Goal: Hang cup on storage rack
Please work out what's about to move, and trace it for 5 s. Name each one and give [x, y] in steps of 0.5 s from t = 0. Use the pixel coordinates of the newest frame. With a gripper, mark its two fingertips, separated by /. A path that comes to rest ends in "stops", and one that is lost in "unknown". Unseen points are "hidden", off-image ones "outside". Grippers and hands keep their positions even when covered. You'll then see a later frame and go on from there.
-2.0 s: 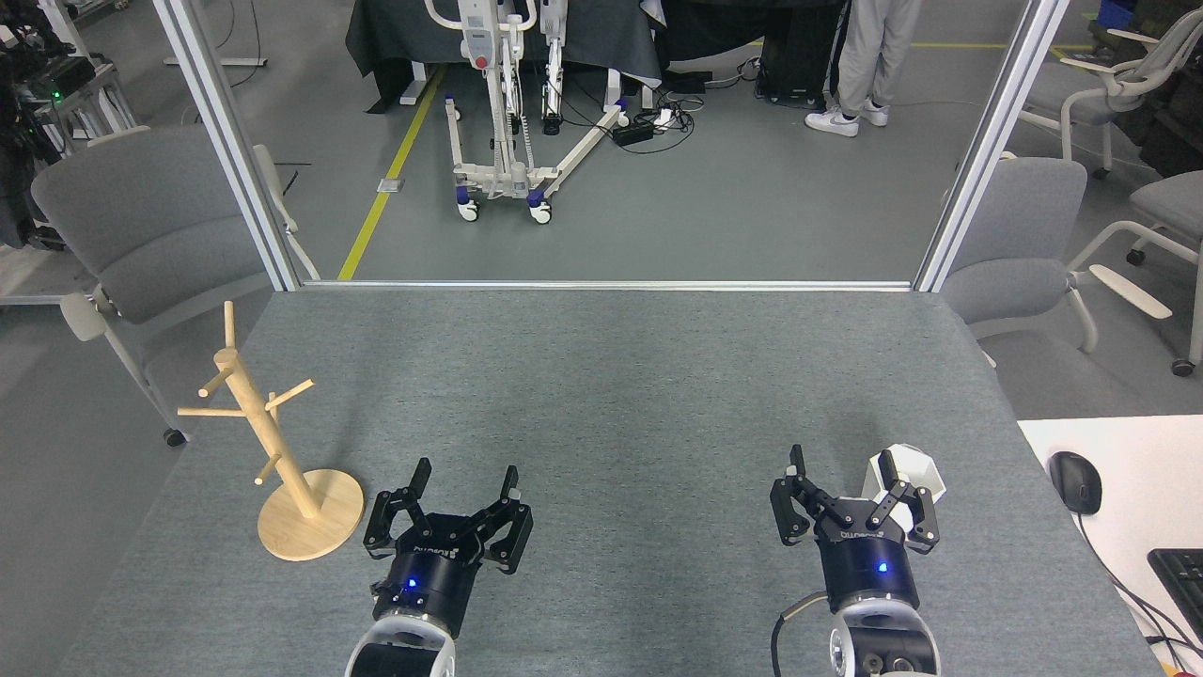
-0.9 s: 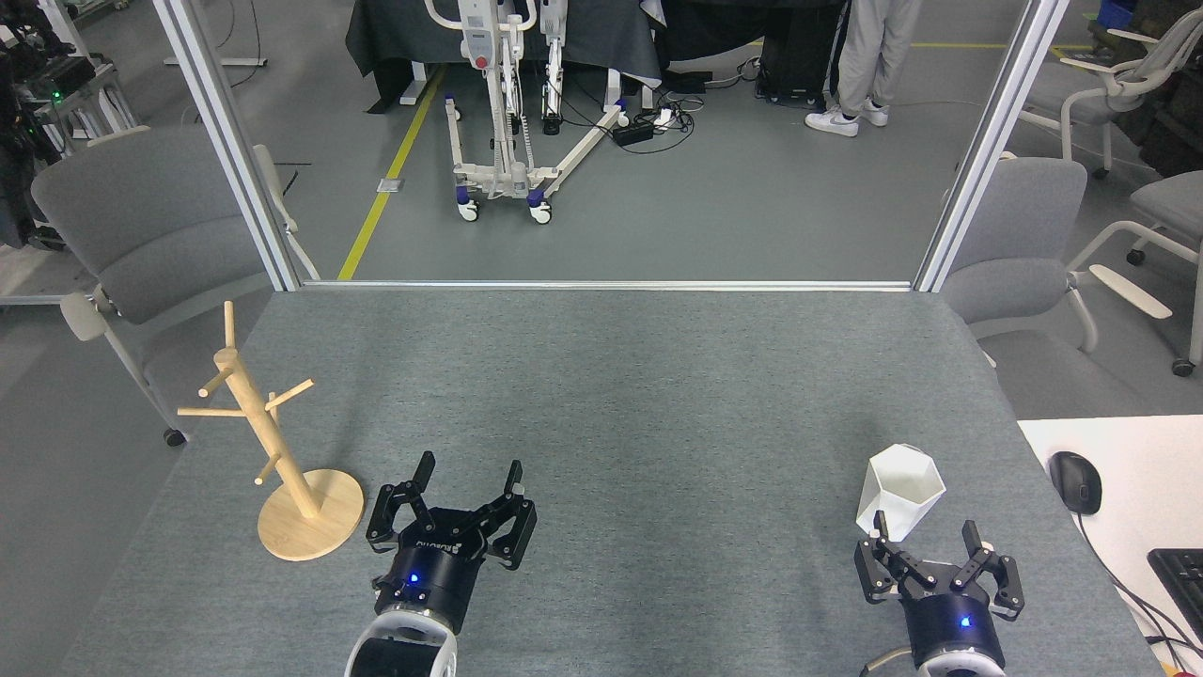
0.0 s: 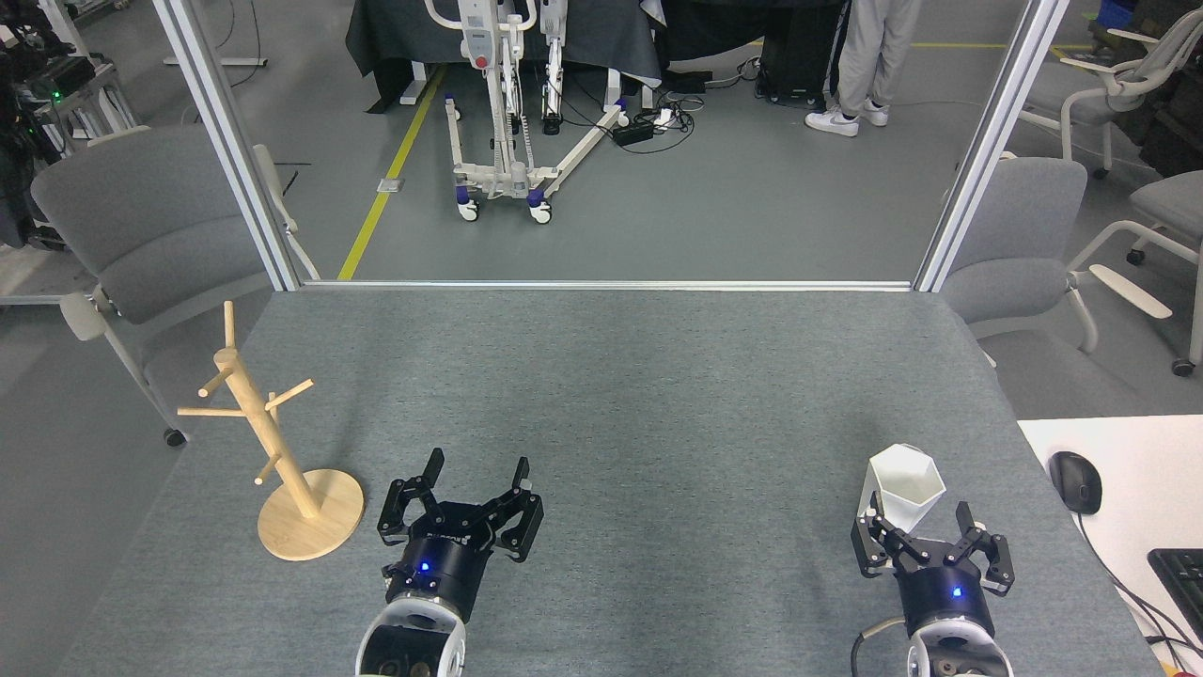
robot's right gripper: [955, 508]/[876, 502] [951, 500]/[873, 494] [951, 496]/[874, 489] [947, 489]/[871, 483] [937, 479]/[862, 472] [932, 474]/[859, 467] [931, 469]/[857, 463] [926, 462]/[853, 457] [923, 462]/[851, 459] [905, 457]/[862, 456] [889, 453]/[871, 453]

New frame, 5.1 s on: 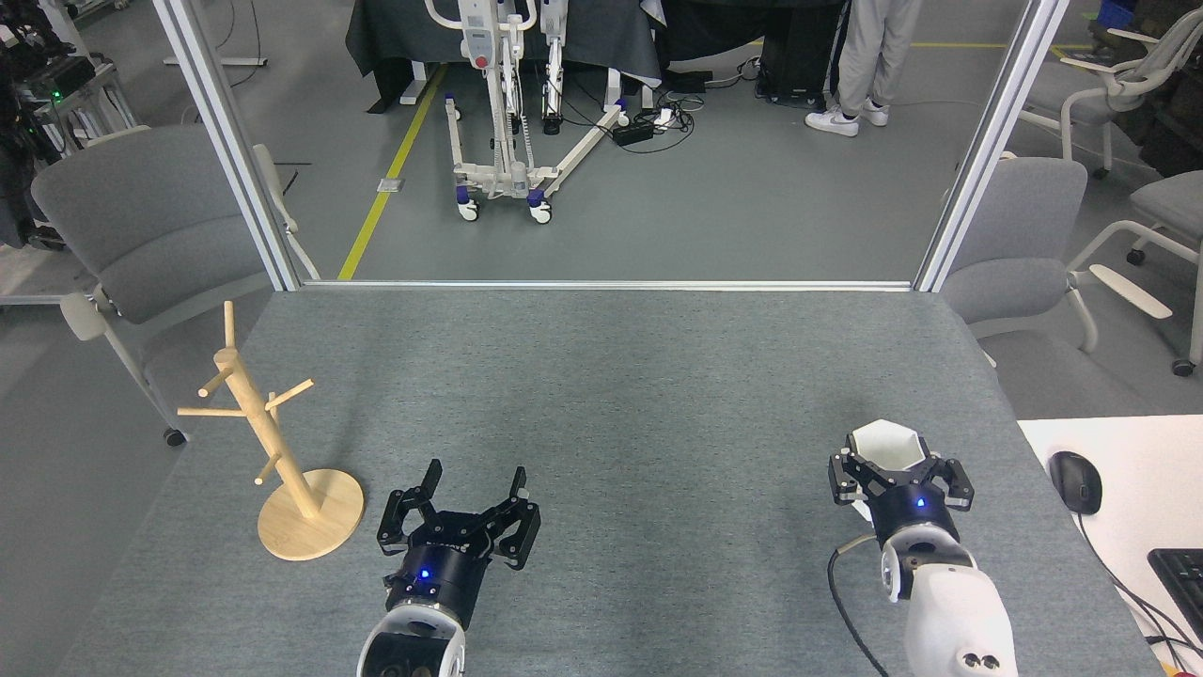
white faceted cup: [883, 472] [890, 377] [847, 312] [795, 320] [728, 354] [713, 371] [693, 388] [684, 407] [680, 418] [674, 410] [664, 390]
robot's left gripper: [431, 458]/[509, 462] [432, 456]/[510, 461] [508, 458]/[584, 483] [621, 412]/[695, 458] [671, 367]/[741, 420] [677, 372]/[744, 425] [675, 384]/[737, 428] [698, 409]/[698, 409] [696, 423]/[696, 423] [693, 419]/[693, 419] [676, 392]/[676, 392]
robot's right gripper: [892, 434]/[872, 434] [940, 308]/[919, 308] [860, 263]/[842, 262] [807, 288]/[788, 286] [737, 325]/[725, 323] [714, 340]/[709, 339] [688, 360]/[686, 360] [677, 386]/[677, 386] [705, 406]/[647, 400] [706, 402]/[622, 396] [694, 352]/[607, 345]

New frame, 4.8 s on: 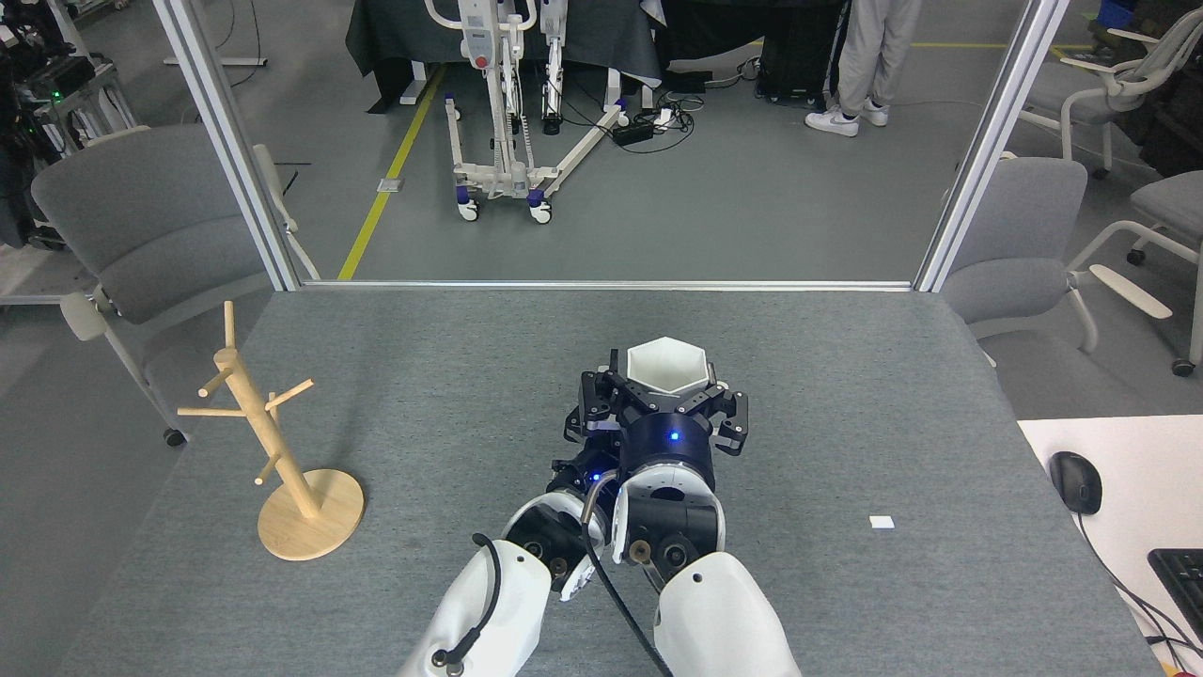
white faceted cup: [667, 391] [658, 389] [701, 436] [673, 449] [532, 483] [329, 500] [118, 510] [123, 468] [146, 447] [177, 447] [191, 451]
robot's left gripper: [682, 392]/[682, 392] [670, 396]/[670, 396] [714, 436]/[714, 436] [684, 454]/[684, 454] [562, 483]/[562, 483] [366, 486]/[366, 486] [146, 491]/[146, 491] [132, 455]/[132, 455] [155, 441]/[155, 441] [184, 439]/[184, 439] [168, 447]/[224, 454]
robot's right gripper: [697, 368]/[611, 360] [688, 353]/[602, 344] [686, 304]/[593, 297] [825, 280]/[751, 240] [921, 349]/[845, 344] [903, 429]/[827, 439] [881, 460]/[805, 470] [861, 475]/[782, 487] [864, 485]/[785, 497] [868, 479]/[790, 490] [861, 475]/[784, 486]

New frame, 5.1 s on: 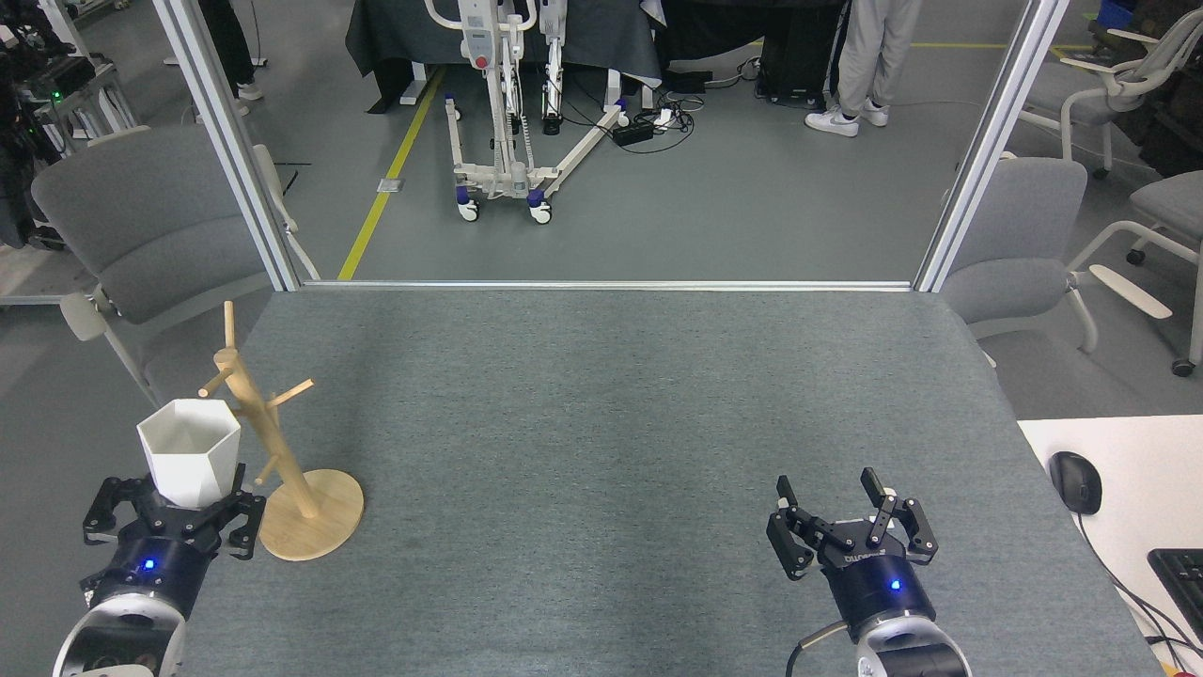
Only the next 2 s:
white faceted cup: [192, 451] [222, 446] [224, 455] stops
robot's left gripper: [164, 448]/[228, 456] [175, 467]/[259, 475] [218, 497]/[298, 504] [255, 514]/[332, 526] [454, 465]/[525, 492]

